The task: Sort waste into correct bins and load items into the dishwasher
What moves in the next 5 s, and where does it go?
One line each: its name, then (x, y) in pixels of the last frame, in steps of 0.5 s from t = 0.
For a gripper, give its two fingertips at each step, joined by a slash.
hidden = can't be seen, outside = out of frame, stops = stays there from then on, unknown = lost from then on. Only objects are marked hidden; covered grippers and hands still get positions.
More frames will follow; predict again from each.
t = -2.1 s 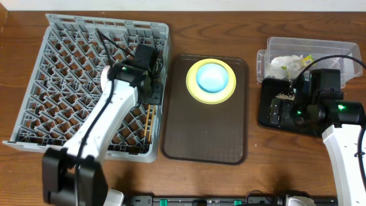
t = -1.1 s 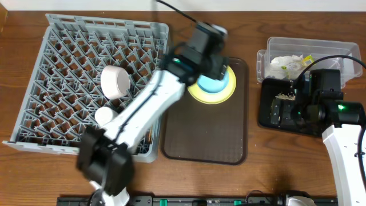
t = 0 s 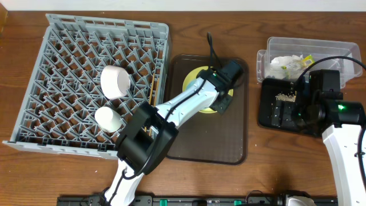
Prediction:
light blue bowl: (204, 88) hidden (163, 56) (155, 59) (148, 67) (143, 72) stops
yellow plate: (208, 90) (209, 94) (209, 94) (209, 94) (209, 94) (209, 94) (209, 94) (209, 94) (209, 94) (202, 89) (194, 79)
robot's left gripper: (215, 104)/(216, 104) (208, 84)/(209, 84) (166, 50)/(166, 50) (155, 52)/(155, 52) (136, 60)/(140, 51) (126, 53)/(140, 45) (189, 83)/(212, 92) (215, 108)/(233, 120) (218, 110)/(227, 117) (214, 111)/(215, 111) (217, 99)/(217, 99)

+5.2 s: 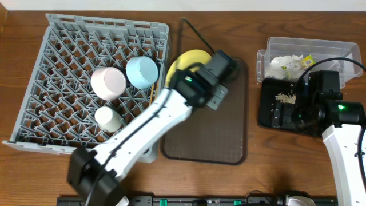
yellow plate: (191, 74) (172, 69) (158, 71) (153, 89) (152, 108) stops
robot's left gripper: (211, 88)/(211, 89) (180, 63)/(180, 63) (164, 61)/(164, 61) (160, 74)/(160, 74) (130, 79)/(151, 73) (102, 109)/(129, 101) (93, 136)/(122, 131) (90, 140)/(122, 134) stops
robot's right gripper: (271, 117)/(297, 122) (271, 118)/(297, 123) (271, 118)/(297, 124) (271, 119)/(297, 124) (271, 117)/(297, 122) (257, 104)/(285, 107) (273, 113)/(305, 117) (277, 134)/(310, 139) (277, 124)/(311, 125) (268, 115)/(300, 115) (265, 117)/(296, 117)

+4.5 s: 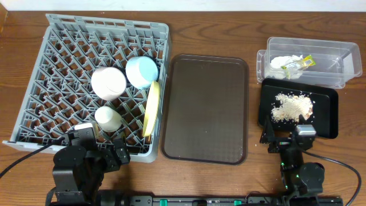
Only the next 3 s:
robot's left gripper: (90, 140)/(123, 134) (90, 140)/(123, 134) (91, 140)/(124, 135) (109, 117)/(138, 117) stops

